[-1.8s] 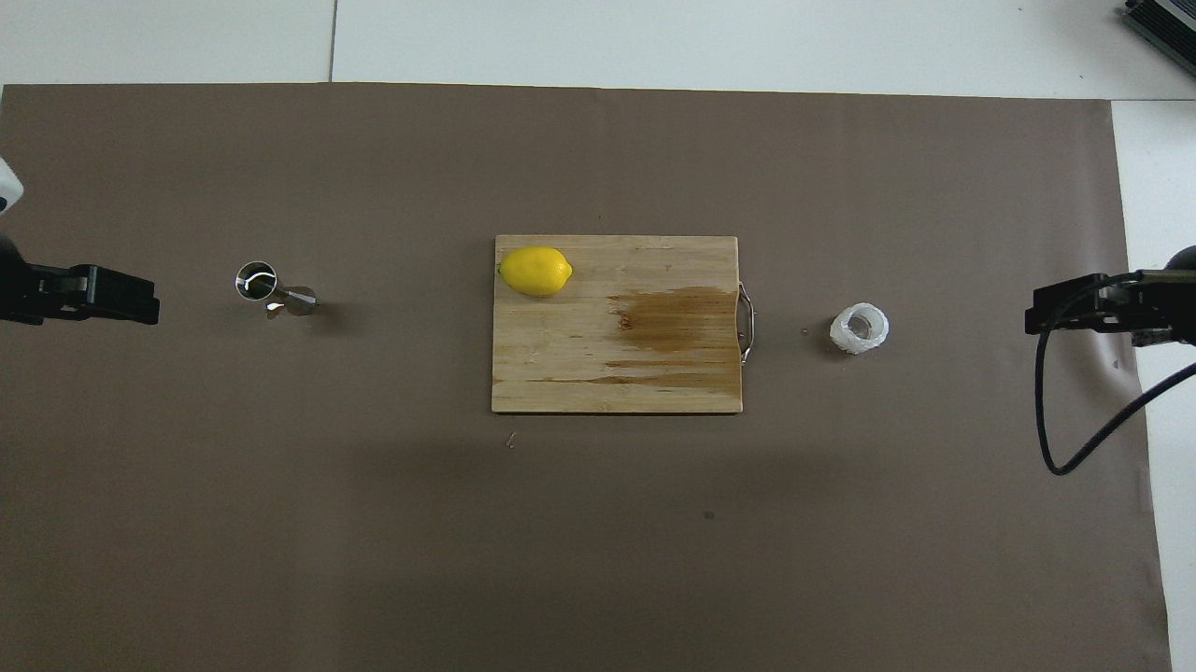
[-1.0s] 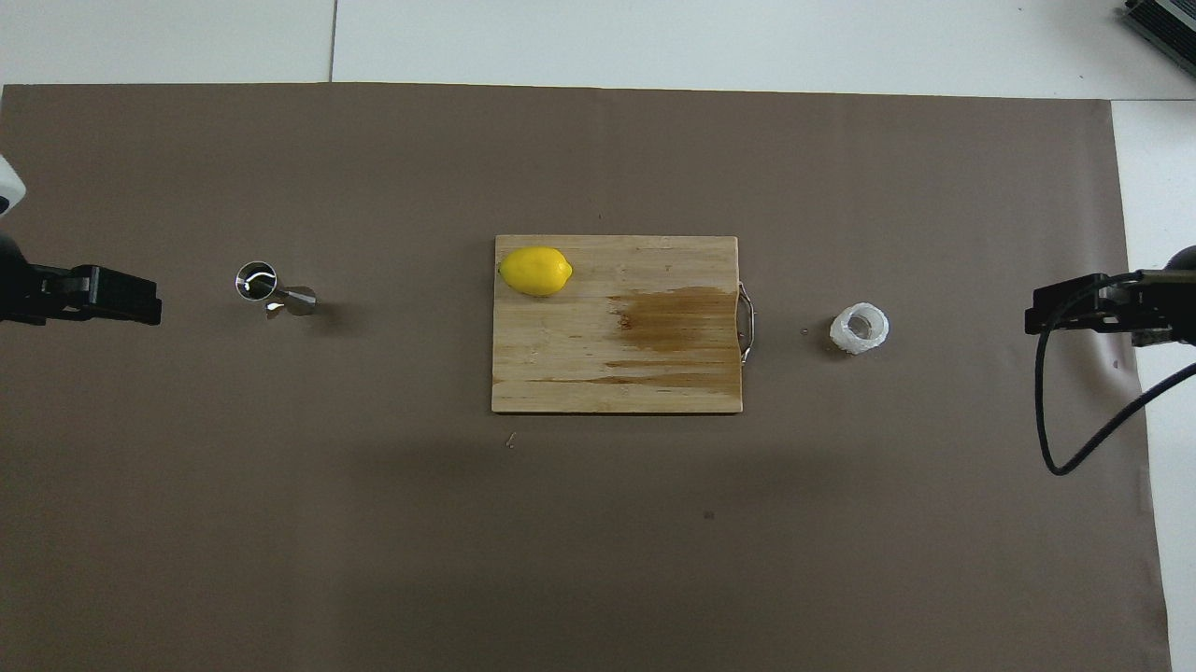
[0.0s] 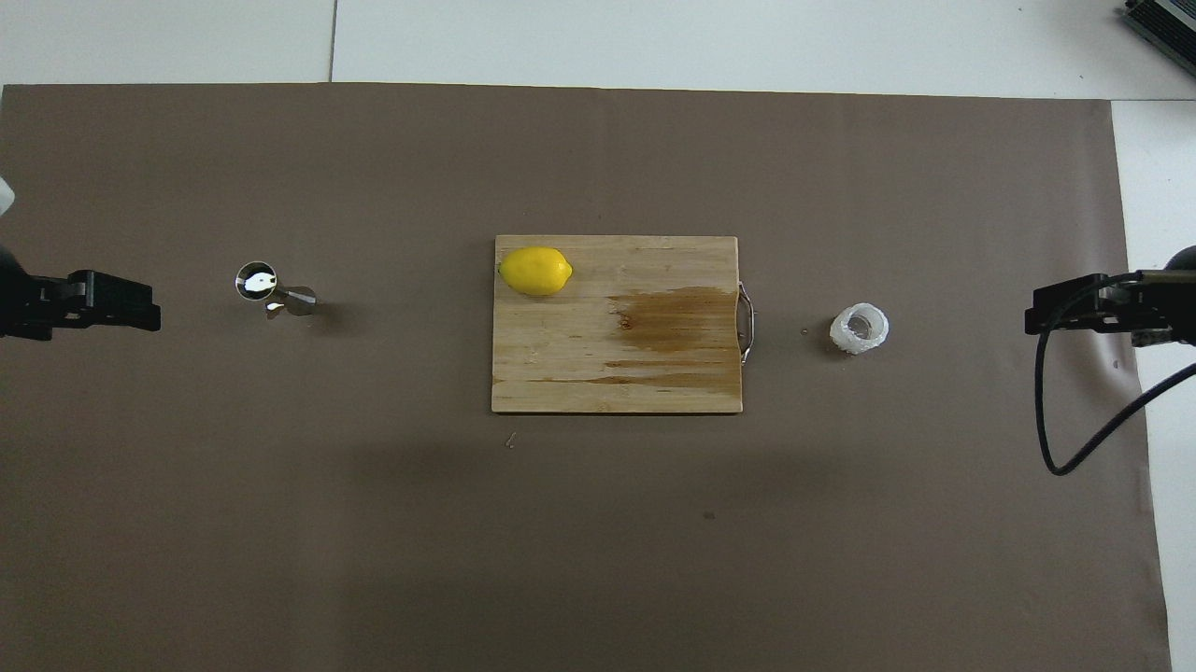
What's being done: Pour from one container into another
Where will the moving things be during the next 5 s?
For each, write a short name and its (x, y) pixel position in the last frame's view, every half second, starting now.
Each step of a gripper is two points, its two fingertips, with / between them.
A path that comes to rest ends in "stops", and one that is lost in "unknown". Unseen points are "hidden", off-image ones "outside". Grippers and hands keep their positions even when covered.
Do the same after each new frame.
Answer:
robot's left gripper: (148, 316)/(45, 326) (192, 330)/(114, 357) (211, 319)/(160, 376) (234, 296)/(198, 367) (235, 252)/(212, 328) (260, 256)/(237, 330) (266, 262)/(243, 334) (250, 240)/(233, 311) (253, 235)/(240, 305) (260, 242)/(246, 310) (266, 246)/(251, 313)

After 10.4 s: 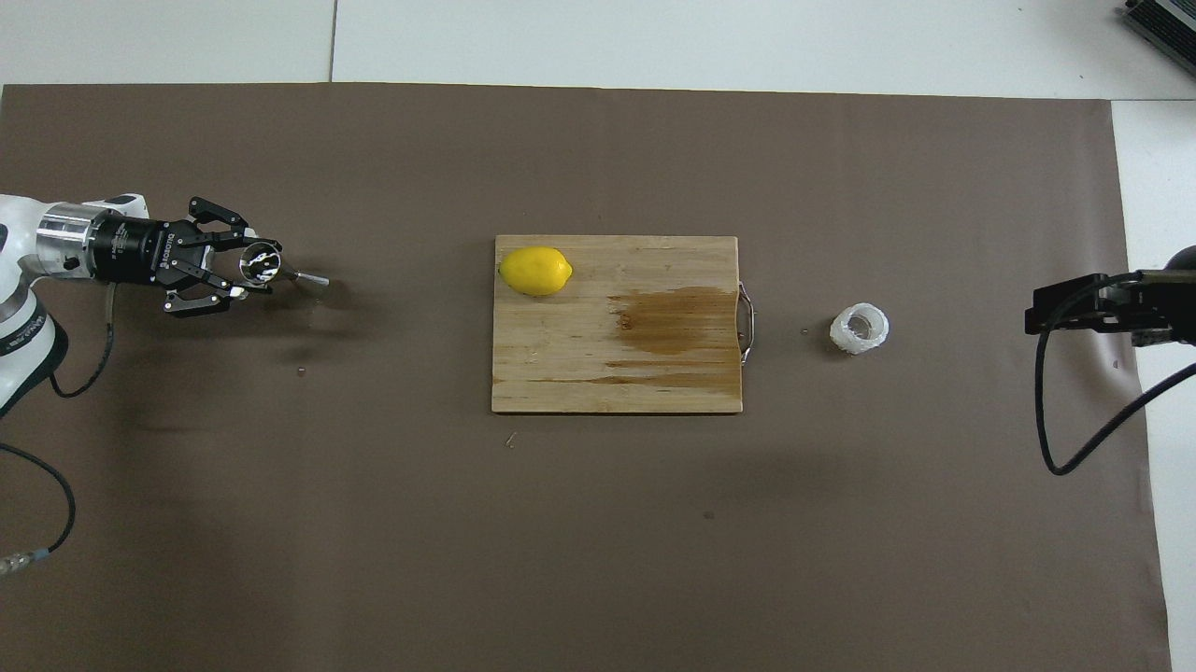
steel jigger: (280, 273) (302, 250) (418, 246) (533, 250) (632, 260) (675, 278) (697, 297) (697, 309) (697, 316) stops
robot's left gripper: (274, 248)/(267, 286) (298, 225)/(288, 267) (415, 220)/(407, 261) (533, 219)/(530, 259) (641, 236)/(645, 275) (674, 252)/(683, 289) (701, 277)/(711, 313) (698, 288)/(708, 324) (698, 295)/(707, 331) (699, 298)/(707, 333) (691, 290)/(703, 338)

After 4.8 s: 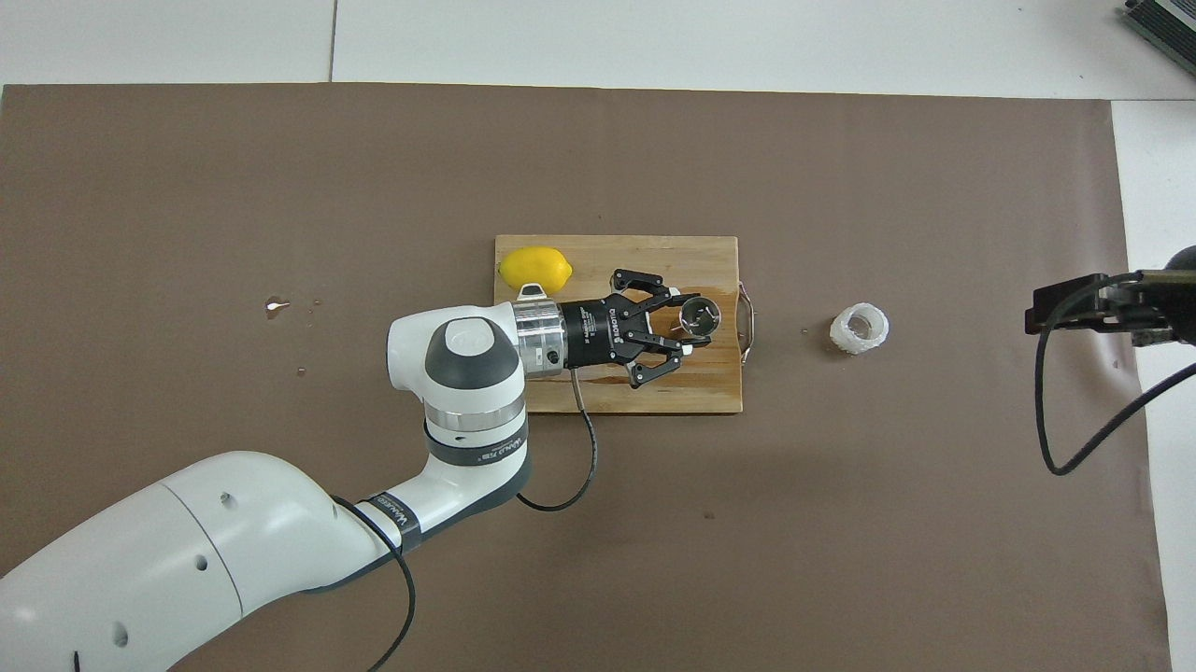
robot's left gripper: (696, 295)/(706, 334) (682, 282)/(698, 346) (682, 278)/(698, 346) (676, 247)/(695, 318) (662, 203)/(678, 280) (604, 173)/(609, 258) (558, 177)/(538, 255) (535, 188)/(490, 251) (488, 197)/(420, 233) (398, 215)/(320, 237) (292, 244)/(197, 259)
robot's right gripper: (1134, 332)/(1033, 321) (1134, 332)/(1033, 321) (1134, 332)/(1033, 321) (1143, 334)/(1043, 345) (1125, 317)/(1061, 378) (1073, 300)/(1059, 382) (970, 289)/(974, 360) (887, 297)/(892, 361) (862, 291)/(865, 354) (843, 298)/(846, 360) (839, 303)/(840, 356)

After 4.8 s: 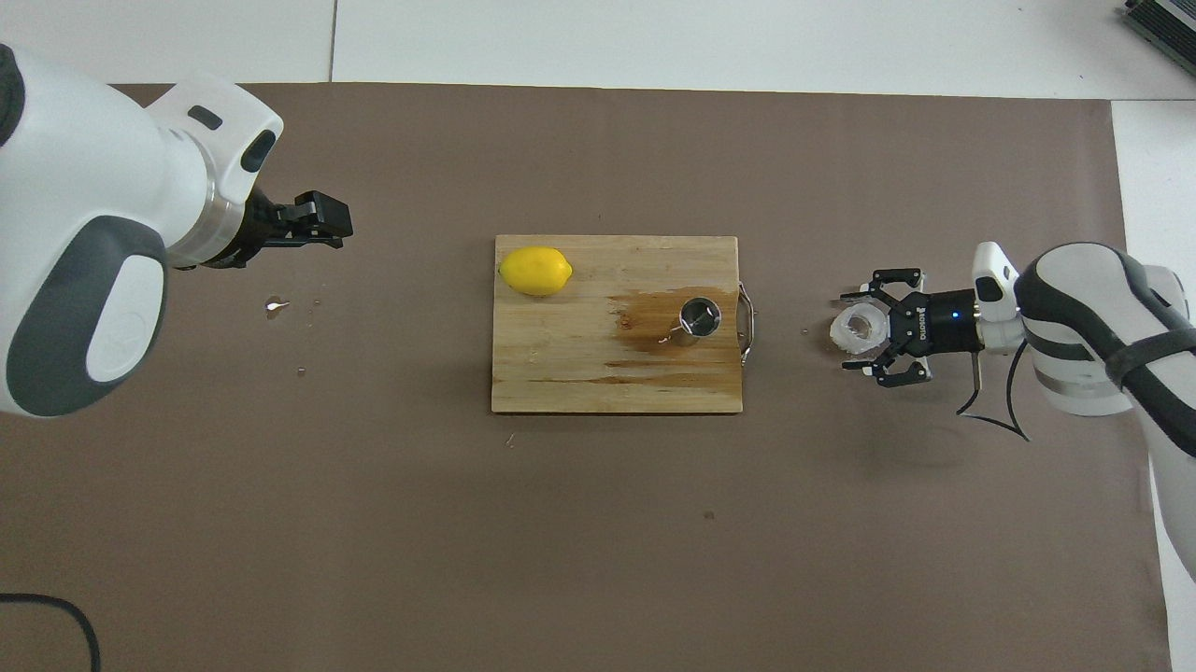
small translucent white cup: (858, 329) (856, 325) (824, 299) (792, 306) (765, 312) (756, 312) (751, 312) (748, 313) hidden hidden hidden
robot's left gripper: (334, 235)/(244, 254) (183, 246)/(80, 249) (160, 265)/(56, 264) (142, 279)/(35, 281) (143, 280)/(36, 281) (130, 300)/(25, 301) (135, 297)/(32, 297) (130, 297)/(27, 298) (145, 301)/(42, 300) (134, 305)/(31, 306) (134, 307)/(31, 308)
robot's right gripper: (840, 301)/(843, 362) (835, 310)/(835, 343) (803, 287)/(802, 322) (794, 294)/(790, 331) (759, 307)/(755, 344) (768, 298)/(761, 336) (764, 296)/(758, 335) stops

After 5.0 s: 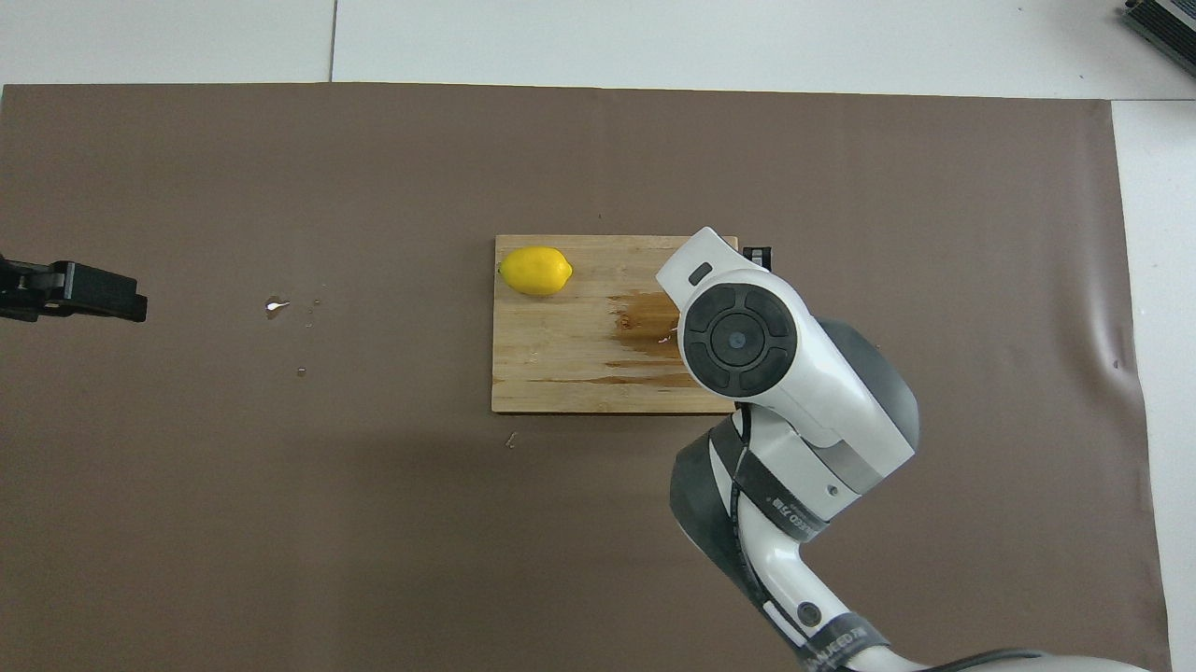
small translucent white cup: hidden hidden hidden hidden hidden hidden (732, 309) (766, 297) (809, 308) (846, 320) (861, 330)
robot's right gripper: (758, 291)/(757, 331) (763, 287)/(763, 327) (752, 291)/(753, 331) (753, 291)/(755, 331) (754, 294)/(755, 334) (749, 288)/(749, 328) (742, 289)/(743, 328) (767, 278)/(769, 317) (819, 284)/(821, 322) (825, 303)/(826, 338) (841, 309)/(843, 351)

